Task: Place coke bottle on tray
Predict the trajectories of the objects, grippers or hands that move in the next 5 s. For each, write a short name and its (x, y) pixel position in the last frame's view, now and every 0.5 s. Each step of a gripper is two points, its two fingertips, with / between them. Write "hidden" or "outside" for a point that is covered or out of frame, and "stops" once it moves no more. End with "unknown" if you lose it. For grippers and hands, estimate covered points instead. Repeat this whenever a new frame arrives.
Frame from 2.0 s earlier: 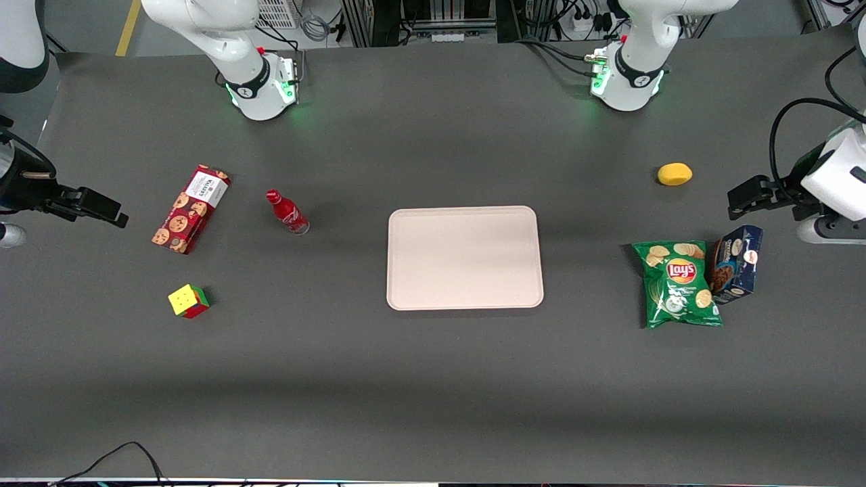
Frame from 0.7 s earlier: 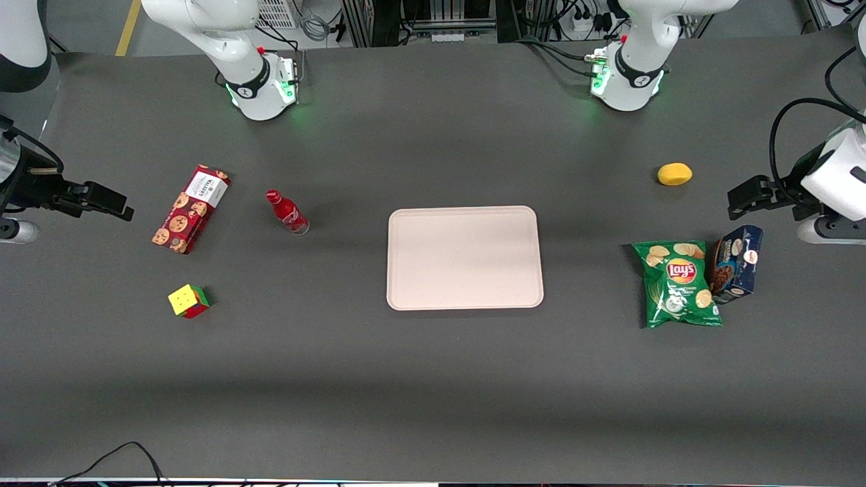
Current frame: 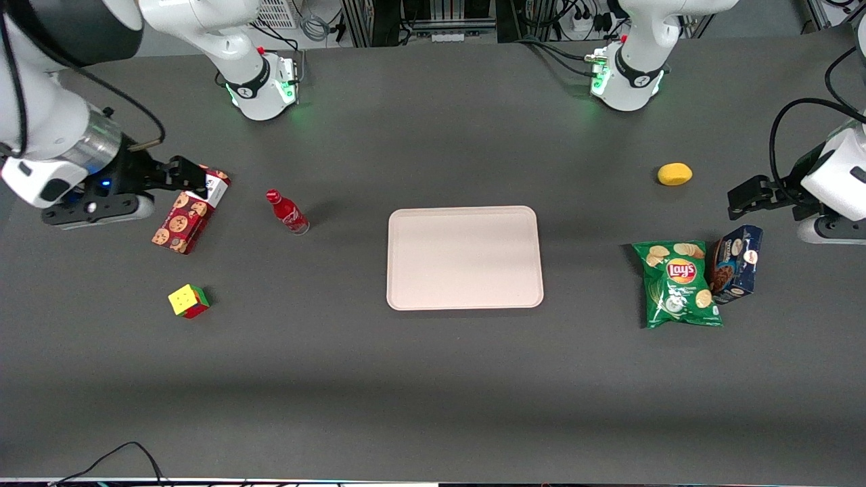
red coke bottle: (288, 212) (288, 212) (288, 212) (288, 212) (288, 212) (288, 212) (288, 212) (285, 210) (273, 201) (230, 169) (271, 164)
gripper: (155, 203)/(205, 195) (192, 195)/(240, 186) (238, 213)/(279, 204) (251, 215)/(289, 206) (258, 210)/(295, 201) (261, 210)/(297, 200) (266, 210)/(295, 202) (273, 208)/(290, 204) (262, 196)/(280, 191) (200, 155)/(224, 148) (243, 150)/(266, 144)

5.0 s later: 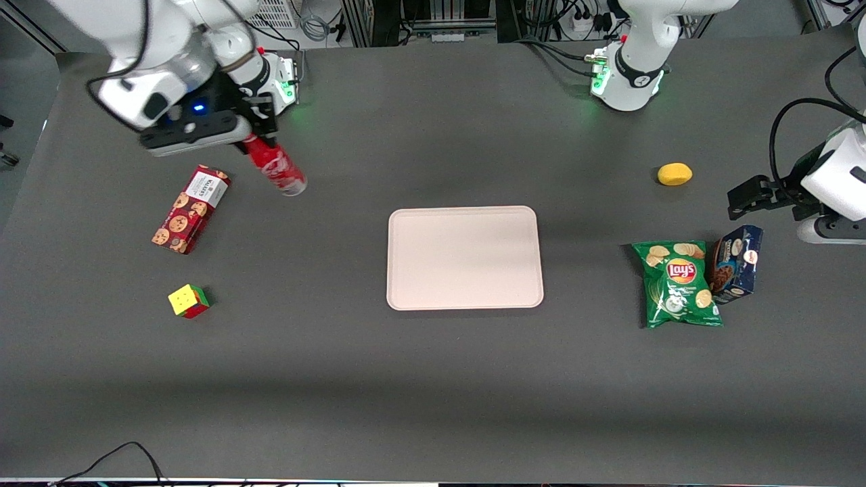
red coke bottle: (273, 164) (371, 169) (394, 213) (404, 235) (408, 243) stops
gripper: (248, 149)/(272, 143) (351, 152)/(374, 147) (389, 212)/(408, 209) (396, 232)/(414, 229) (401, 246)/(419, 242) (399, 246)/(420, 242) (389, 247)/(428, 240) (388, 247)/(428, 241) (273, 213)/(326, 209) (140, 224)/(192, 228) (93, 225)/(141, 234)

